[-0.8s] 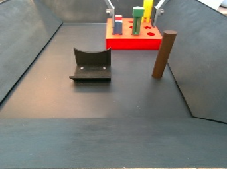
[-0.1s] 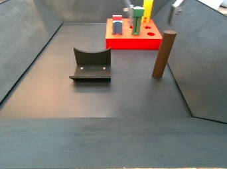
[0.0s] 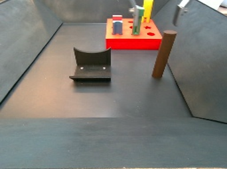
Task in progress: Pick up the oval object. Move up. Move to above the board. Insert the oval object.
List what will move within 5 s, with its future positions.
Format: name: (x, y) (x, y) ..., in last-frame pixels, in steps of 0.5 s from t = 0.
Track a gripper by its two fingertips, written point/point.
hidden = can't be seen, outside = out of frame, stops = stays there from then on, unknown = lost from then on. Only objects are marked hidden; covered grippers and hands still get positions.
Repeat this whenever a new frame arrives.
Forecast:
brown oval peg: (164, 54) (164, 54) (164, 54) (165, 54) (166, 55) (167, 55) (166, 54) (168, 45) (170, 30) (173, 14) (173, 0)
gripper: (137, 25)/(171, 24) (157, 25)/(189, 26) (157, 33)/(188, 35) (153, 41)/(183, 43) (152, 47)/(182, 49) (162, 48)/(175, 49) (161, 48)/(174, 49) (163, 40)/(176, 41) (166, 22)/(181, 23) outside outside

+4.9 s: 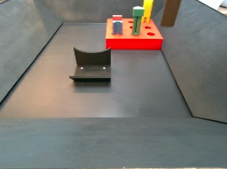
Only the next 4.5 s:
brown oval peg: (176, 0) (161, 1) (149, 1) hidden hidden (126, 0) (129, 1) (133, 2) (133, 6) (132, 10)
gripper: outside outside outside outside outside outside outside outside outside (128, 4)/(136, 4)

